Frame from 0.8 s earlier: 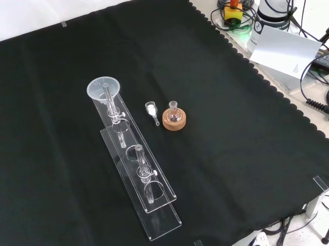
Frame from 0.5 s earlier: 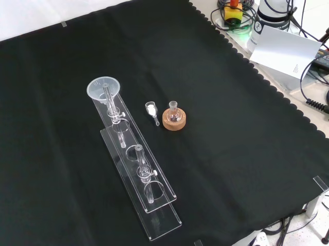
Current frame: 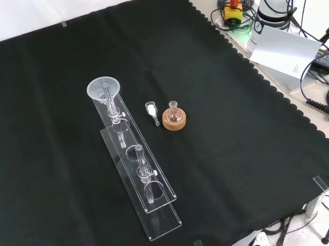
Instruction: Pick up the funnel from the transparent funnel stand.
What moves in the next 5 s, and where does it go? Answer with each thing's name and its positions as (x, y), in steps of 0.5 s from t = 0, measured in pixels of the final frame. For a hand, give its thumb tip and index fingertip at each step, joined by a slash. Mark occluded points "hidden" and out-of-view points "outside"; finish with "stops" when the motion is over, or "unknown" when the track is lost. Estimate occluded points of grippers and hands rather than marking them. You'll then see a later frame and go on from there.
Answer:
five-fingered robot hand: outside outside outside (129, 19)/(83, 9) (131, 40)/(81, 34) (131, 59)/(78, 59) (134, 72)/(80, 77) (137, 80)/(83, 87) (134, 86)/(81, 92) (132, 91)/(80, 98) (132, 93)/(80, 101)

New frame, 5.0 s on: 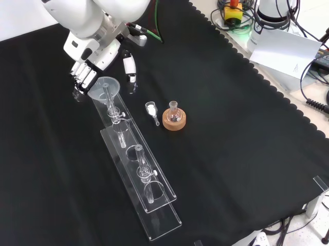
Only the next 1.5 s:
translucent plastic funnel: (104, 92) (105, 91) (108, 90) (110, 87)
five-fingered robot hand: (132, 93)/(80, 101) (130, 95)/(81, 104) (130, 95)/(85, 104) (130, 93)/(91, 99)

